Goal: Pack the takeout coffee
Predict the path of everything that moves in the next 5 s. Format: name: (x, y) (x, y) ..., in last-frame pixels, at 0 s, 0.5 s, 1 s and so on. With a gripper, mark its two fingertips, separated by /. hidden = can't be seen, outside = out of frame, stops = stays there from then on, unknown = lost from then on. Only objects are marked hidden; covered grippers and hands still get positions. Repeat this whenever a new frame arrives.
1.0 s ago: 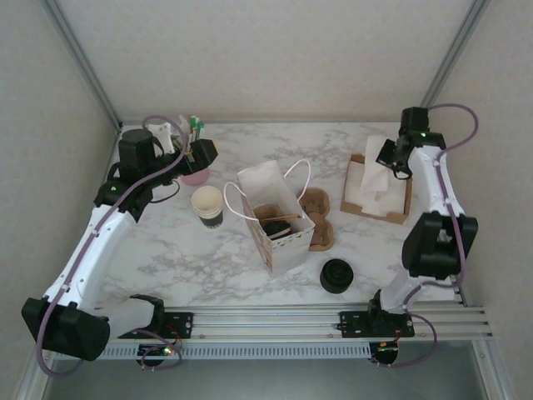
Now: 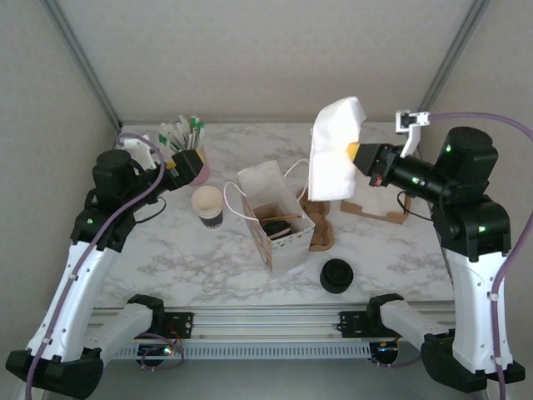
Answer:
white paper napkin: (335, 150) (287, 185) (272, 198) (274, 202) (272, 209) (272, 210) (272, 210) (272, 210) (268, 211) stops
robot's left gripper: (177, 163)/(199, 154) (174, 168)/(196, 158) (173, 169)/(195, 160) (173, 170)/(196, 160) (170, 178)/(193, 167) (158, 192)/(183, 180) (111, 203)/(138, 188) (155, 218)/(180, 203) (177, 211)/(198, 198) (189, 209)/(210, 197) (182, 201)/(206, 189)
robot's right gripper: (349, 147)/(349, 147) (285, 187)/(285, 187) (284, 192)/(284, 192) (275, 200)/(279, 199) (275, 189)/(291, 182) (321, 166)/(346, 164) (356, 194)/(381, 201) (335, 225)/(357, 232) (311, 231)/(331, 237) (297, 240)/(317, 244) (307, 234)/(336, 237)

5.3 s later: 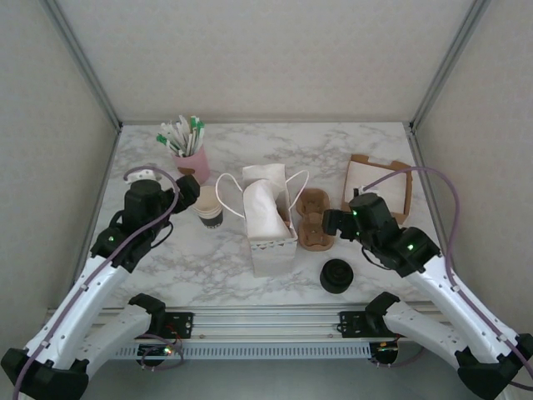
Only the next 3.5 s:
robot's left gripper: (163, 193)/(190, 179) (133, 210)/(159, 190) (115, 222)/(141, 202) (127, 212)/(154, 198) (131, 198)/(160, 186) (130, 202)/(159, 191) (129, 204)/(157, 193) (137, 192)/(166, 184)
robot's right gripper: (330, 216)/(362, 219) (364, 197)/(397, 205) (378, 201)/(407, 215) (373, 196)/(400, 209) (354, 191)/(383, 196) (344, 196)/(372, 196) (345, 194)/(373, 194) (348, 193)/(375, 194)

